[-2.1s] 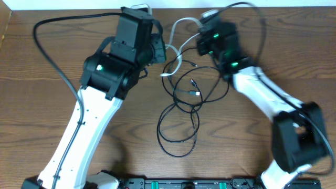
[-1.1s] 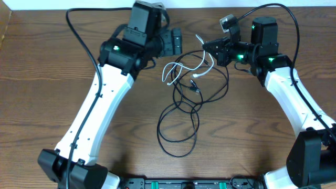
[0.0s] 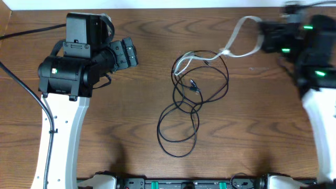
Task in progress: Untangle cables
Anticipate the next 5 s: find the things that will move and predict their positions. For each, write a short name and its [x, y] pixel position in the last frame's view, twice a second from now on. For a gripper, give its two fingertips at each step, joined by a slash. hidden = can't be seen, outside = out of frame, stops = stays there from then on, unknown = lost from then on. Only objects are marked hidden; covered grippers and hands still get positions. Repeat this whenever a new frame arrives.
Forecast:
white cable: [223, 51] [278, 74] [286, 72] [311, 54] [327, 47] [329, 59] [330, 63] [330, 63] hidden hidden hidden
robot's left gripper: [107, 57]/[134, 50] [107, 57]/[134, 50] [107, 57]/[134, 50] [107, 57]/[134, 50] [107, 57]/[134, 50] [107, 59]/[134, 52] [107, 59]/[134, 52] [110, 64]/[136, 57] [148, 80]/[171, 80] [177, 89]/[192, 91] [183, 95]/[192, 96]
robot's right gripper: [269, 23]/[269, 23] outside [325, 26]/[325, 26] outside outside outside outside [315, 25]/[331, 37] [265, 32]/[283, 40] [264, 46]/[281, 52] [262, 47]/[280, 52]

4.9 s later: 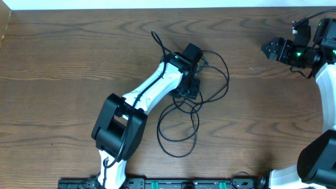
long black cable: [187, 112] [187, 111] [183, 106] [177, 98] [178, 89] [176, 86] [167, 88] [164, 91] [166, 93] [168, 93] [169, 93]
robot's left gripper: [184, 94]/[194, 96] [186, 93]/[187, 93] [178, 60]/[180, 60] [155, 29]/[157, 29] [147, 0]/[148, 0] outside outside [73, 37]/[75, 36] [92, 47]/[94, 47] [105, 48]/[106, 48] [106, 48]/[107, 48]
robot's right gripper: [262, 47]/[279, 52] [261, 47]/[278, 52] [250, 48]/[268, 52] [226, 57]/[243, 58] [206, 65]/[223, 64] [203, 66]/[220, 64] [189, 83]/[204, 75] [181, 98]/[190, 85] [180, 99]/[186, 88] [183, 98]/[187, 92] [186, 96]/[186, 95]

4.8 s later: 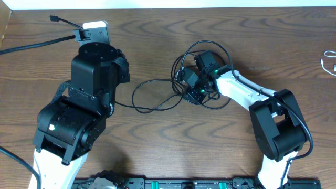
long black cable: [169, 93] [169, 92] [173, 82] [183, 62] [193, 55] [197, 58] [201, 60] [203, 68] [196, 88] [194, 105] [194, 105]
robot's left gripper: [106, 48]/[107, 48] [107, 48]/[109, 48] [107, 50]/[109, 50] [107, 50]/[109, 50] [107, 50]/[109, 50] [107, 53]/[109, 53] [107, 53]/[109, 53] [134, 54]/[135, 54] [154, 70]/[155, 70] [175, 79]/[176, 79] [166, 71]/[184, 68]
robot's right gripper: [184, 98]/[187, 94] [186, 96]/[186, 96] [186, 66]/[186, 66] [204, 34]/[204, 34] outside outside outside outside [202, 22]/[202, 22] [191, 50]/[191, 50] [193, 53]/[196, 52]

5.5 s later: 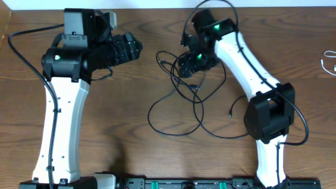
long black cable: [192, 104] [192, 104] [193, 104] [194, 102] [195, 101] [197, 101] [215, 96] [253, 77] [297, 50] [326, 79] [320, 79]
robot's left gripper: [122, 53]/[141, 46] [117, 58]/[137, 51] [117, 59]/[137, 53] stops
robot's right gripper: [181, 75]/[199, 68] [176, 83]/[197, 75] [177, 81]/[199, 76] [192, 84]/[214, 78] [195, 82]/[217, 79] [200, 83]/[204, 82] [202, 69]/[202, 69] outside outside outside outside

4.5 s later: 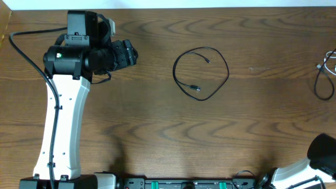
long black cable: [326, 79] [320, 79] [315, 92] stops
robot's left gripper: [116, 61]/[136, 54] [116, 61]/[136, 54] [116, 61]/[136, 54] [115, 61]/[135, 54] [108, 60]/[129, 54] [97, 62]/[120, 56] [93, 63]/[121, 55] stops
robot's right gripper: outside outside outside outside [282, 8]/[307, 16] [221, 46]/[241, 43] [188, 79]/[201, 67] [179, 92]/[189, 78] [180, 95]/[189, 82] [181, 96]/[189, 85] [187, 93]/[187, 93]

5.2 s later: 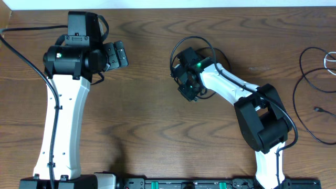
short black cable: [200, 73] [200, 70] [204, 60] [203, 60] [200, 64] [201, 62] [202, 61] [203, 62] [210, 60] [235, 55] [278, 55]
robot's right gripper: [187, 93]/[187, 93] [189, 80]/[189, 80] [211, 29]/[211, 29] [205, 44]/[205, 44] [182, 60]/[185, 59] [177, 66]/[184, 64] [173, 68]/[179, 66] [177, 69]/[177, 69] [197, 58]/[197, 58] [287, 6]/[287, 6] outside

